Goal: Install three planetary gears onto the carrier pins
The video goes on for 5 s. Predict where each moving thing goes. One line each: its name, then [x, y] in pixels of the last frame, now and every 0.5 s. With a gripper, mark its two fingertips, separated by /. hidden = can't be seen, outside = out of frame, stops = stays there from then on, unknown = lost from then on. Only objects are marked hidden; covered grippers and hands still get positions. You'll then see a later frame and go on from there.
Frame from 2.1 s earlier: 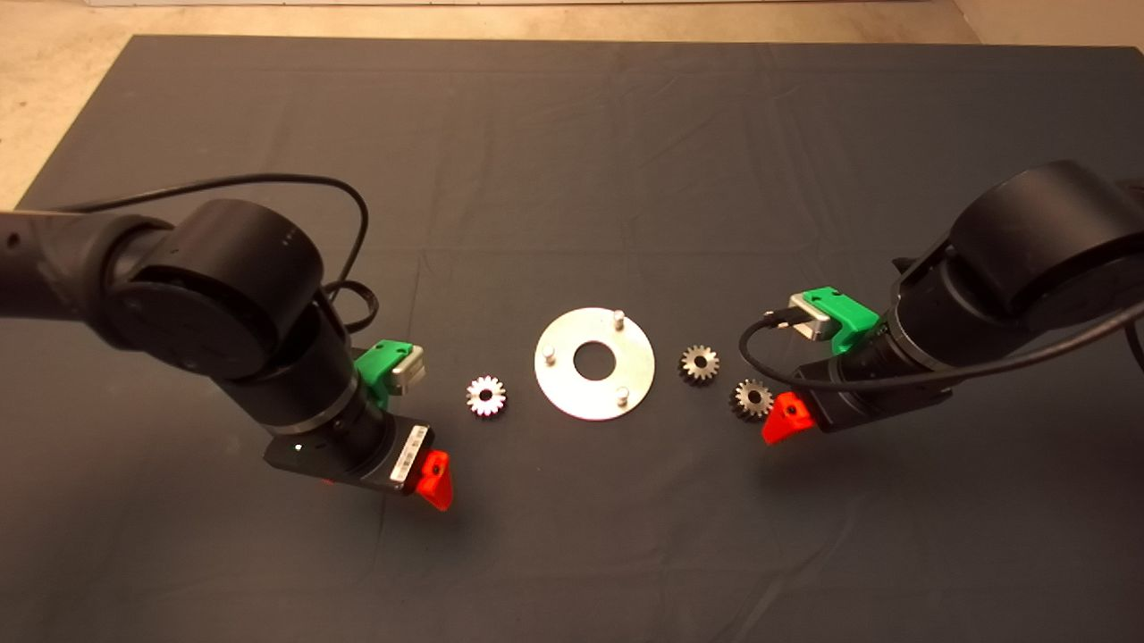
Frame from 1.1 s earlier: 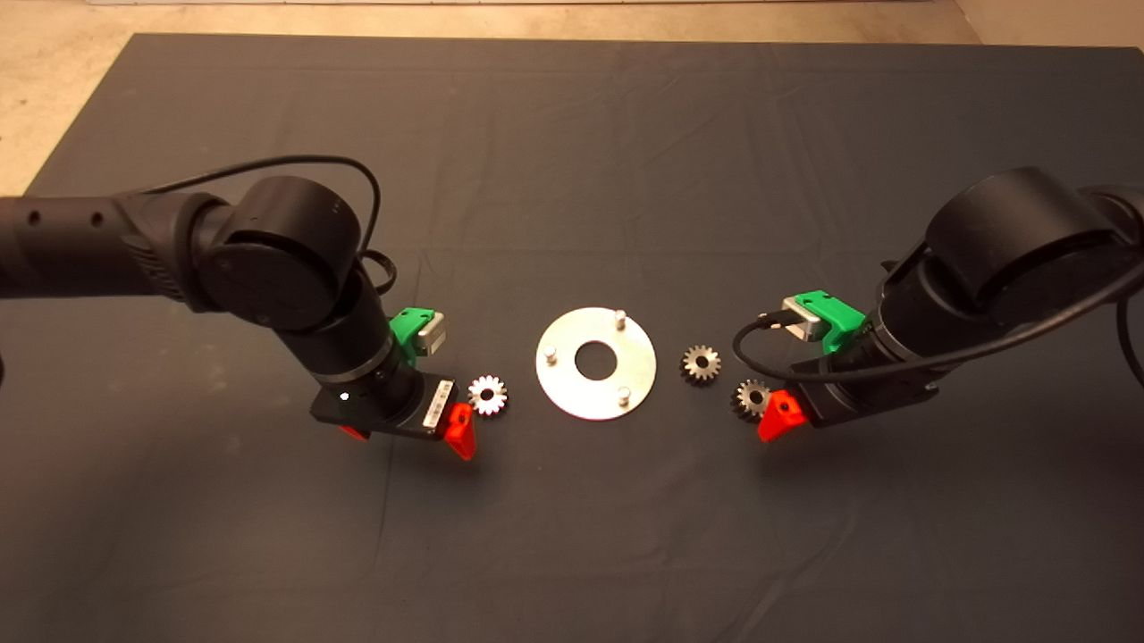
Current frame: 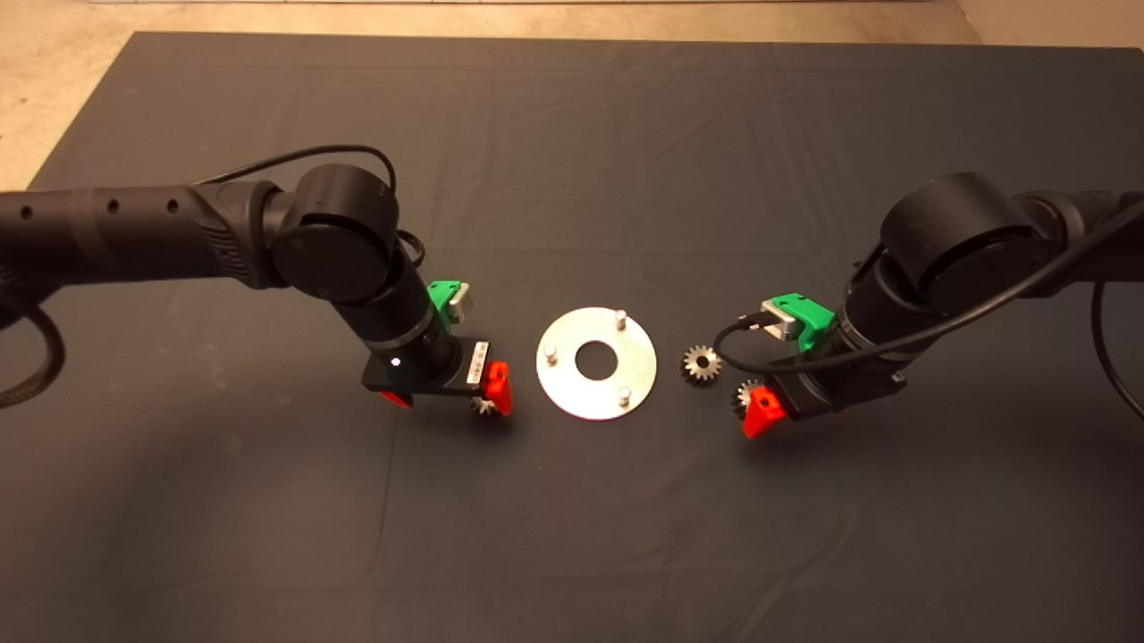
left gripper: [408, 407]/[509, 416] [423, 397]/[521, 399] [437, 399]/[532, 402] [448, 400]/[538, 406] [452, 401]/[534, 406] [455, 402]/[530, 407] [459, 402]/[525, 408] [462, 403]/[521, 410] [463, 404]/[513, 408] [462, 402]/[508, 407] [461, 400]/[503, 408]

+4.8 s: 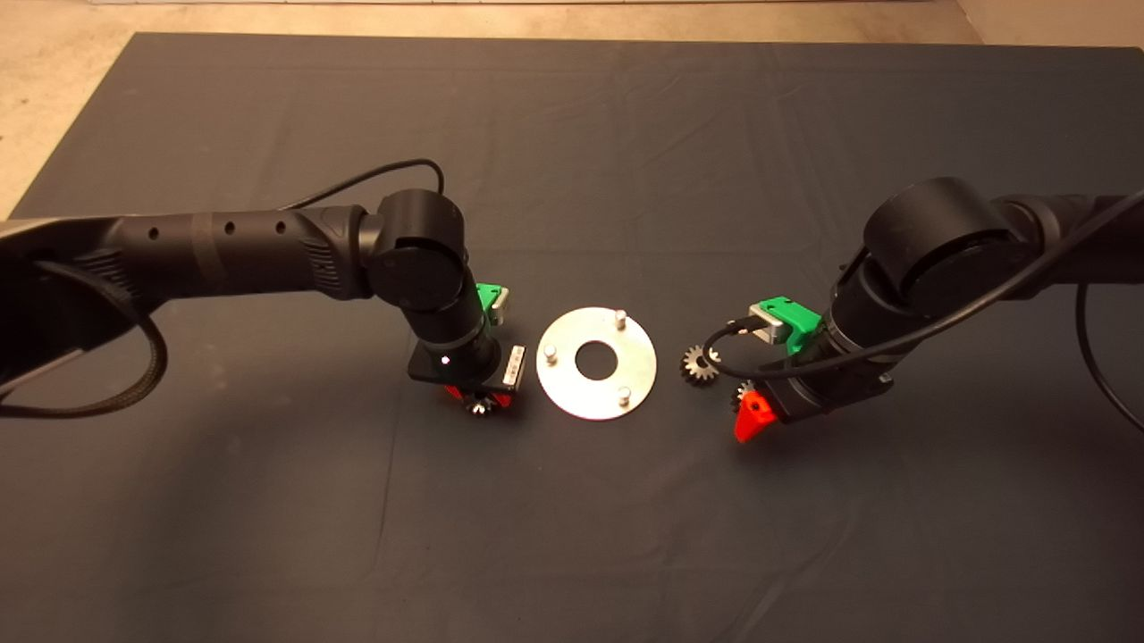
small steel gear: [483, 397] [479, 397] [470, 364] [504, 364] [524, 355] [534, 345] [536, 343] [540, 345] stops
left gripper: [461, 400]/[504, 407] [460, 400]/[502, 409] [449, 366]/[493, 377] [482, 364]/[527, 377] [502, 353]/[547, 363] [513, 342]/[557, 351] [514, 340]/[558, 349] [517, 341]/[561, 350] stops

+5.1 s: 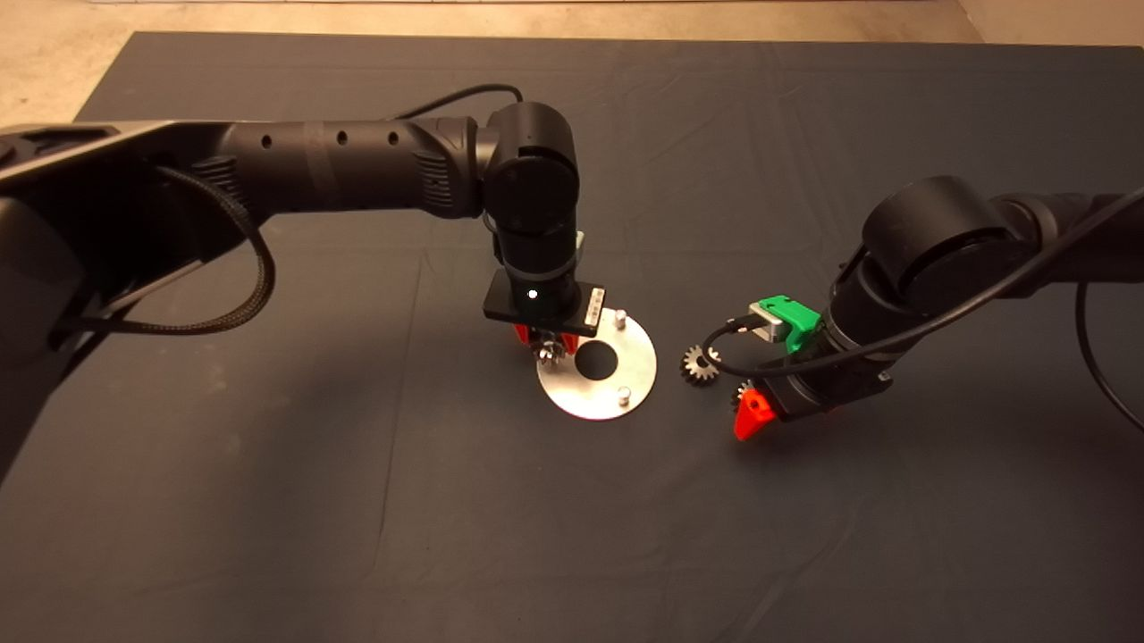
left gripper: [526, 345]/[570, 354] [524, 343]/[568, 352] [522, 341]/[567, 350] [524, 345]/[568, 354] [524, 345]/[568, 354] [524, 346]/[570, 354] [525, 353]/[572, 360] [527, 363]/[575, 371] [526, 366]/[577, 377] [521, 389]/[576, 398] [473, 333]/[533, 347]

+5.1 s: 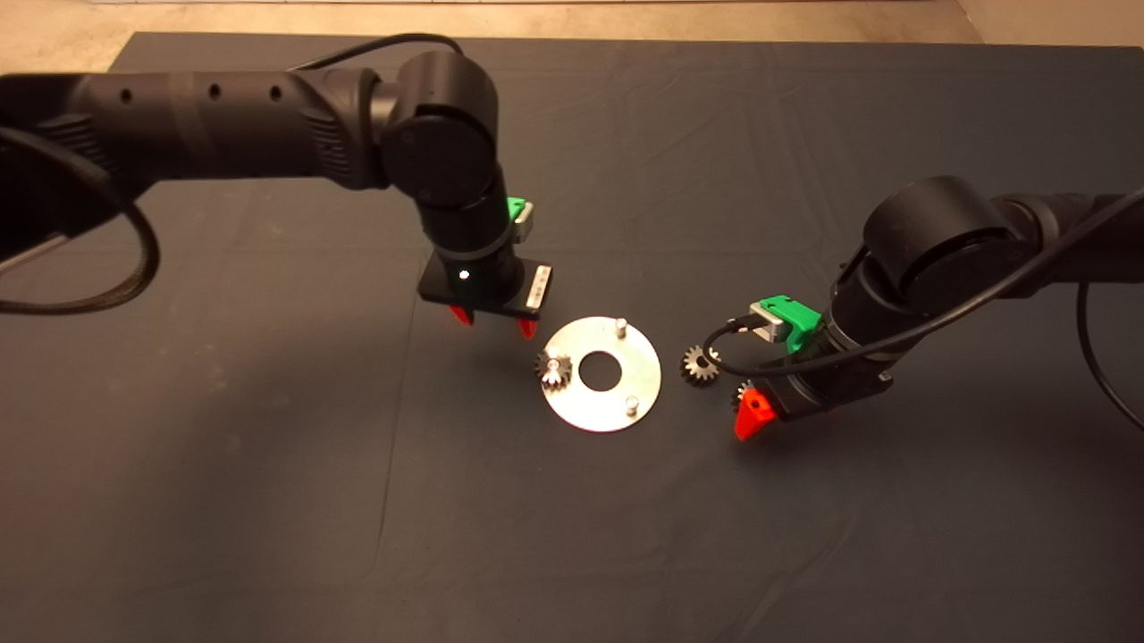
left gripper: [467, 325]/[527, 339] [363, 398]/[446, 416] [238, 478]/[351, 500] [197, 533]/[324, 556] [182, 544]/[312, 568] [173, 548]/[303, 571] [167, 549]/[297, 570] [163, 550]/[294, 573] [160, 552]/[290, 575] stops
right gripper: [740, 439]/[838, 398] [721, 429]/[817, 392] [704, 401]/[792, 367] [683, 390]/[767, 357] [670, 383]/[751, 349] [665, 381]/[741, 346] [670, 378]/[735, 349] [674, 377]/[731, 351] stops

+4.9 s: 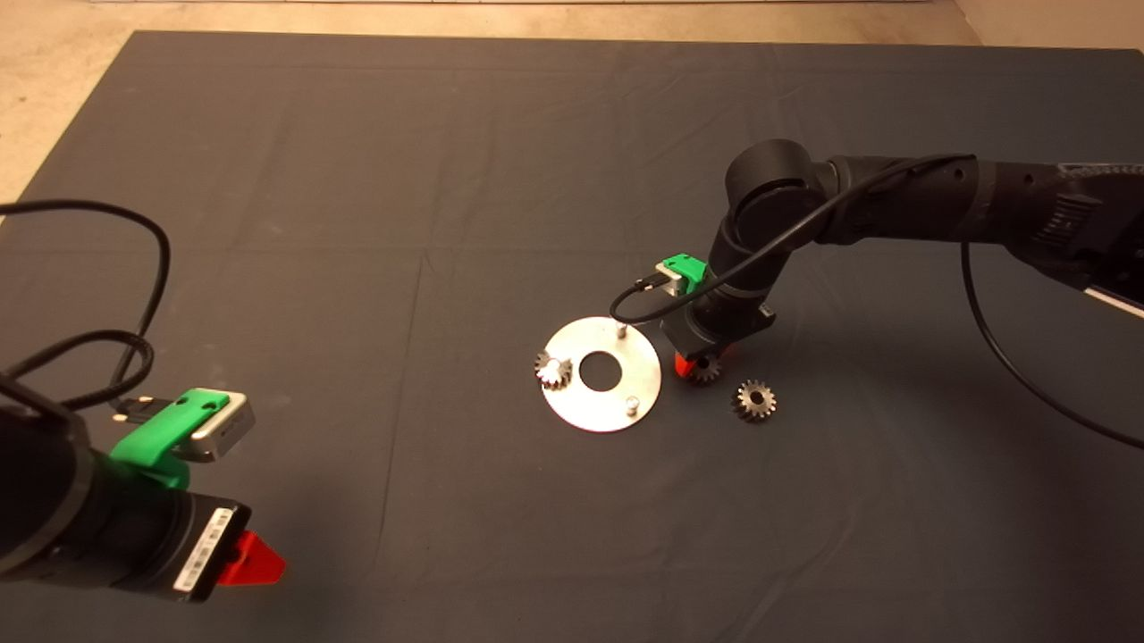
small steel gear: [704, 364] [704, 361] [706, 323] [696, 286] [667, 285] [652, 291] [639, 298] [626, 304] [619, 311] [616, 317] [616, 320]
left gripper: [154, 554]/[284, 577] [152, 558]/[283, 581] [151, 562]/[281, 586] [150, 566]/[279, 590] [150, 570]/[279, 593] [150, 570]/[279, 593] [150, 570]/[279, 594] [150, 570]/[279, 594] [147, 570]/[276, 595] stops
right gripper: [683, 377]/[724, 355] [683, 372]/[724, 352] [684, 334]/[725, 314] [675, 296]/[714, 277] [648, 294]/[687, 275] [632, 299]/[673, 281] [618, 305]/[659, 286] [605, 311]/[645, 292] [598, 318]/[638, 298] stops

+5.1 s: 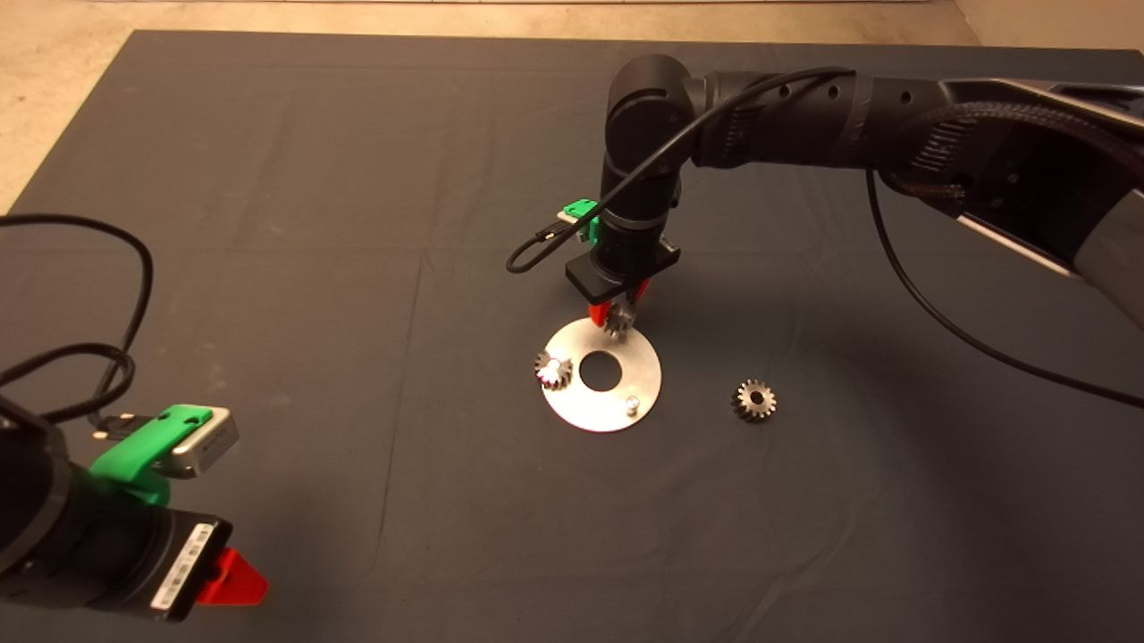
right gripper: [599, 327]/[638, 305] [602, 325]/[641, 305] [607, 326]/[646, 307] [608, 327]/[647, 307] [607, 329]/[647, 308] [606, 331]/[646, 310] [605, 331]/[645, 310] [604, 329]/[645, 309] [607, 322]/[647, 303] [604, 314]/[647, 290] [602, 309]/[645, 282]

